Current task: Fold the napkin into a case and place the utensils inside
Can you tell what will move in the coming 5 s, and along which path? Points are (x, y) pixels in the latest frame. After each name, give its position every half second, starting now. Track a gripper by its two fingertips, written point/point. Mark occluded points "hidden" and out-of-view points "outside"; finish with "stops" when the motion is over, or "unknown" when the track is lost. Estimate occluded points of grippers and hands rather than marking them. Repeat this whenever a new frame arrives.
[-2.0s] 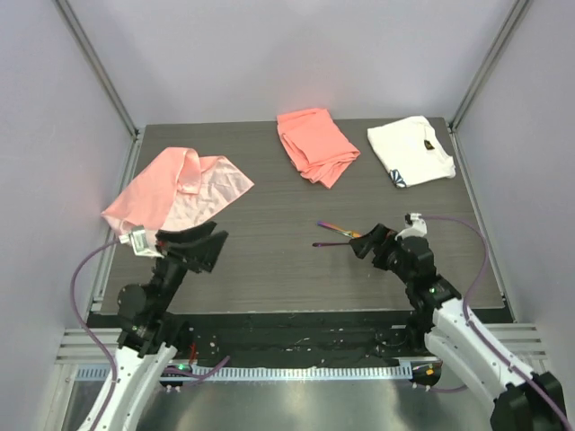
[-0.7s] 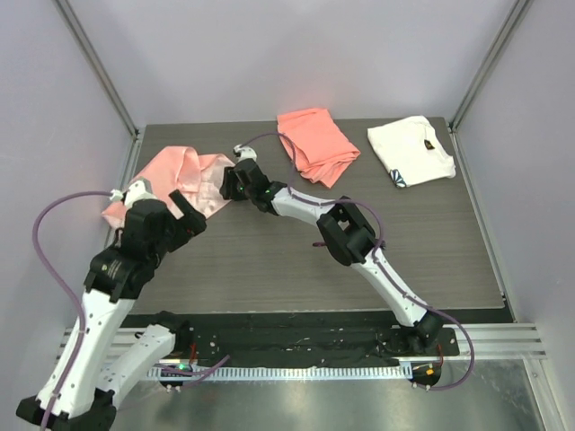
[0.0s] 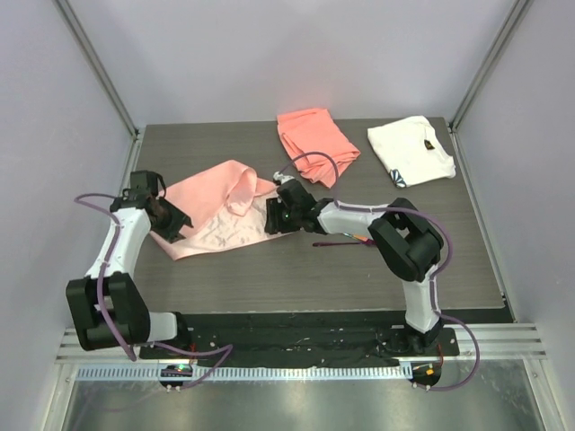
pink satin napkin: (222, 212) (222, 212) (222, 212) (222, 212) (219, 211) (210, 210) (208, 213) (216, 222) (225, 231) (221, 220) (219, 219)
robot's left gripper: (184, 235)/(191, 226) (185, 238)/(191, 229) (189, 238)/(193, 231) (191, 232)/(191, 232) (177, 203)/(177, 203) (132, 171)/(132, 171) (58, 158)/(58, 158) (58, 164)/(58, 164) (130, 171)/(130, 171) (135, 171)/(135, 171) (126, 160)/(139, 142)
robot's right gripper: (266, 229)/(279, 227) (248, 198)/(263, 194) (251, 203)/(265, 200) (246, 204)/(257, 202) (248, 199)/(248, 199) (267, 171)/(267, 171) (296, 139)/(296, 139) (301, 126)/(301, 126) (270, 130)/(270, 130) (257, 142)/(258, 142) (253, 136)/(274, 128)

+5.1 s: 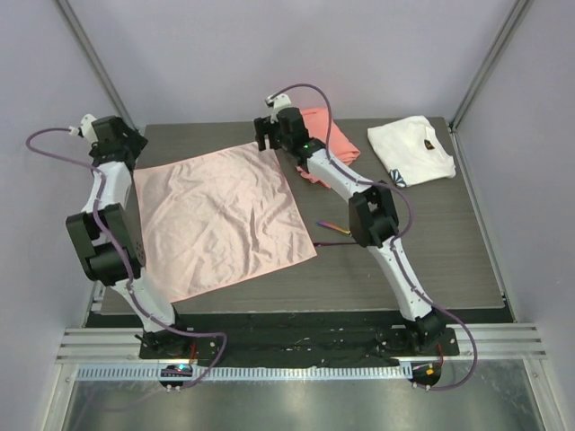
pink satin napkin: (219, 219) (219, 219) (219, 219) (219, 219) (215, 219) (210, 218) (210, 213) (212, 206) (213, 201) stops
robot's left gripper: (125, 159)/(139, 141) (173, 232)/(188, 217) (164, 265)/(181, 243) (157, 264)/(176, 243) (152, 267)/(173, 243) (155, 290)/(165, 271) (165, 276)/(171, 264) (168, 246)/(175, 235) (179, 204)/(188, 194) (154, 249)/(161, 242) (140, 280)/(145, 269)
robot's right gripper: (255, 138)/(277, 131) (276, 198)/(304, 195) (318, 251)/(327, 252) (309, 251)/(318, 252) (313, 251)/(313, 251) (291, 219)/(291, 219) (290, 226)/(290, 226) (289, 221)/(289, 221) (289, 214)/(289, 214) stops

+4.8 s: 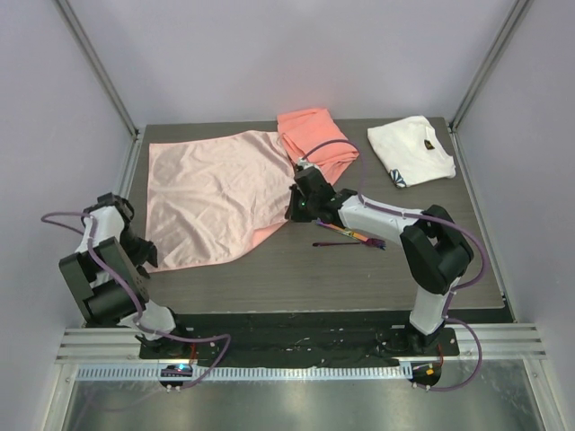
pink satin napkin: (214, 198) (214, 198) (214, 198) (213, 198) (212, 195) (210, 202) (197, 208) (167, 252) (154, 271) stops
robot's left gripper: (148, 276)/(154, 267) (143, 276)/(149, 264) (146, 281)/(152, 269) (149, 273)/(149, 273) (134, 232)/(134, 232) (125, 238)/(125, 238) (91, 214)/(91, 214) (13, 216)/(13, 216) (78, 167)/(78, 167) (132, 180)/(132, 180) (132, 181)/(132, 181)
robot's right gripper: (287, 216)/(287, 216) (286, 215)/(286, 215) (286, 215)/(286, 215) (286, 214)/(286, 214) (287, 214)/(287, 214) (300, 215)/(300, 215) (310, 198)/(310, 198) (378, 175)/(378, 175) (304, 161)/(304, 161) (249, 252)/(255, 247) (214, 286)/(222, 279)

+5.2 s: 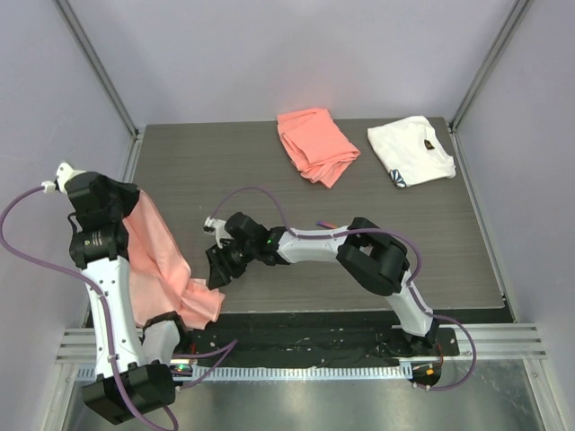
pink satin napkin: (158, 273) (158, 273) (158, 273) (158, 273) (157, 274) (165, 273) (174, 271) (182, 269) (187, 267) (189, 265) (191, 262)
robot's left gripper: (133, 184)/(133, 184) (133, 184)/(133, 184) (133, 185)/(133, 185) (133, 185)/(133, 185) (132, 186)/(132, 186) (125, 191)/(125, 191) (116, 182)/(116, 182) (139, 196)/(139, 196) (141, 194)/(141, 194) (141, 194)/(141, 194) (106, 176)/(106, 176)
robot's right gripper: (210, 288)/(217, 281) (210, 292)/(216, 287) (212, 298)/(218, 293) (213, 299)/(219, 293) (215, 300)/(217, 297) (229, 283)/(229, 283) (247, 225)/(247, 225) (269, 265)/(269, 265) (264, 269)/(271, 263) (265, 271)/(265, 271) (266, 198)/(266, 198)

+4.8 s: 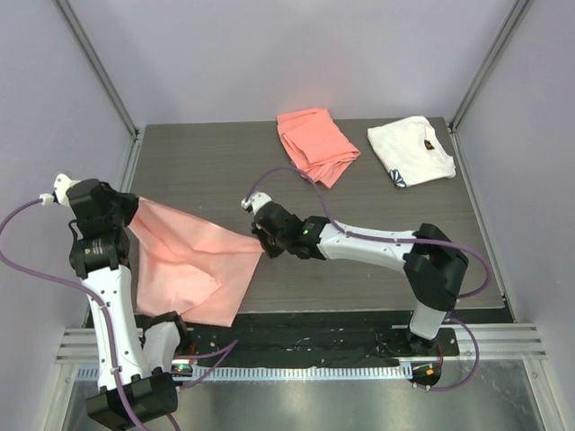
pink satin napkin: (190, 264) (192, 259) (194, 254) (196, 251) (197, 251) (196, 251) (192, 233) (175, 226) (194, 243) (225, 242) (226, 216)
robot's left gripper: (131, 194)/(131, 194) (78, 164)/(78, 164) (125, 196)/(125, 196) (135, 198)/(135, 198) (139, 198)/(139, 198) (139, 198)/(139, 198) (127, 186)/(127, 186) (58, 156)/(58, 156) (47, 174)/(47, 174) (127, 167)/(127, 167) (148, 153)/(148, 153)
robot's right gripper: (266, 244)/(266, 244) (285, 172)/(285, 172) (288, 251)/(288, 251) (262, 273)/(273, 264) (255, 274)/(271, 263) (260, 271)/(264, 268) (269, 244)/(269, 244) (323, 174)/(323, 174) (365, 171)/(365, 170) (298, 152)/(298, 152) (281, 147)/(281, 147)

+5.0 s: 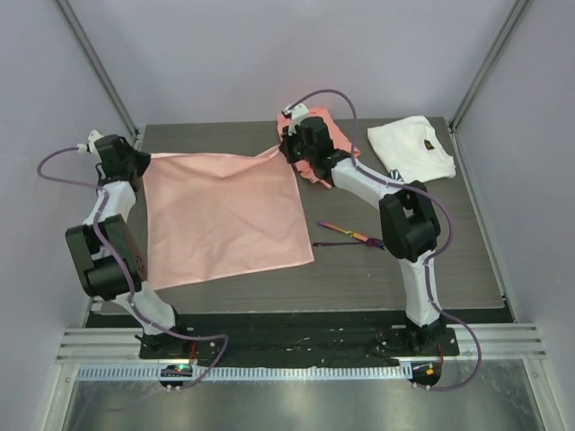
pink satin napkin: (226, 216) (229, 218) (231, 222) (232, 227) (234, 232) stops
robot's left gripper: (147, 155)/(147, 155) (153, 157)/(153, 157) (153, 201)/(153, 201) (154, 235)/(154, 235) (156, 248)/(156, 248) (154, 251)/(154, 251) (155, 255)/(155, 255) (158, 264)/(158, 264) (157, 268)/(157, 268) stops
robot's right gripper: (280, 148)/(281, 148) (282, 156)/(282, 156) (301, 193)/(301, 193) (306, 227)/(306, 227) (311, 237)/(311, 237) (310, 246)/(310, 246) (310, 251)/(310, 251) (311, 254)/(311, 254) (311, 255)/(311, 255) (312, 258)/(312, 258) (312, 260)/(312, 260)

